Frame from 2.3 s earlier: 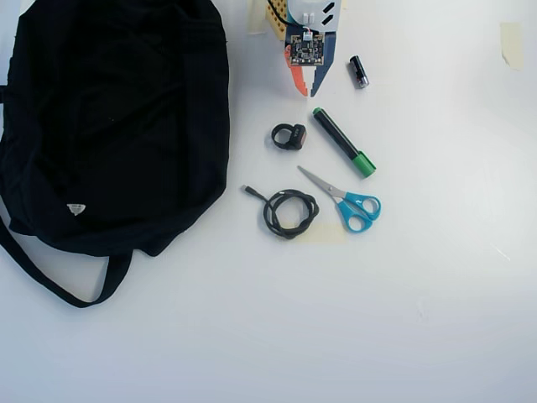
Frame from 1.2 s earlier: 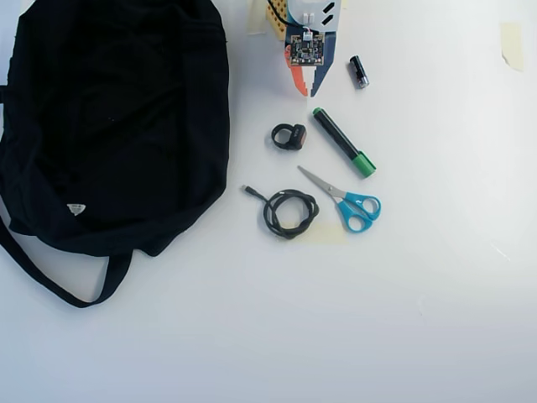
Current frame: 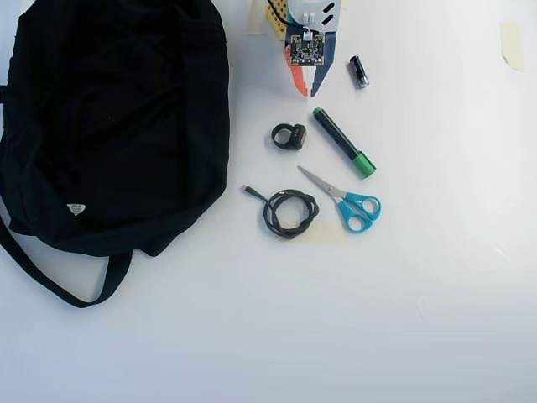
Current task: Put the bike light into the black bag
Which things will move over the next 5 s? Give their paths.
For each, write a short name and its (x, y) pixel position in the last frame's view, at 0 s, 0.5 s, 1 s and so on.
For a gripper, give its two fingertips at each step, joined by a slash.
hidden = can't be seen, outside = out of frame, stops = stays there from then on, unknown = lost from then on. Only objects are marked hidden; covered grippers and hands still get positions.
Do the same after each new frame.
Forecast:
orange and blue gripper: (305, 96)/(312, 97) (316, 108)/(324, 108) (327, 120)/(336, 120) (328, 150)/(337, 150) (312, 207)/(322, 208) (301, 184)/(310, 184) (292, 140)/(299, 138) (289, 114)/(296, 110) (289, 111)/(296, 107) (283, 121)/(295, 114) (274, 135)/(293, 123)

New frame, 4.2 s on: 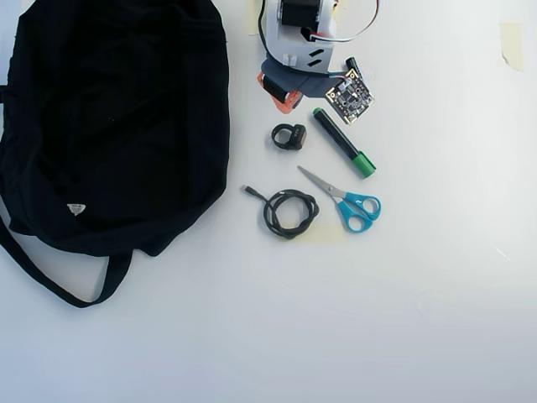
black bike light with strap: (289, 137) (289, 137) (289, 137) (289, 137) (289, 137) (289, 137) (289, 138) (291, 137) (295, 135) (306, 155) (269, 147)
orange and blue gripper: (289, 113)/(295, 108) (280, 127)/(294, 118) (270, 140)/(293, 127) (264, 148)/(289, 132) (264, 151)/(287, 133) (268, 155)/(288, 134) (270, 158)/(289, 136) (284, 141)/(289, 137) (286, 136)/(291, 132) (295, 153)/(301, 153) (253, 139)/(261, 142)

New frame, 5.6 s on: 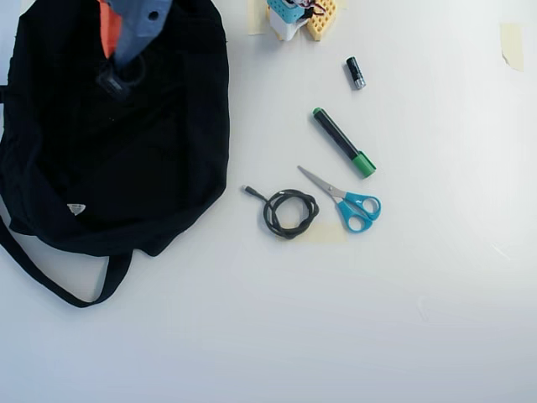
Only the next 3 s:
black bike light with strap: (120, 77) (111, 72) (106, 73) (103, 78) stops
orange and blue gripper: (108, 59)/(117, 67) (108, 43)/(113, 53) (173, 50)/(179, 58) (283, 72)/(291, 76) (309, 87)/(317, 88) (306, 96)/(313, 97) (305, 96)/(311, 97)

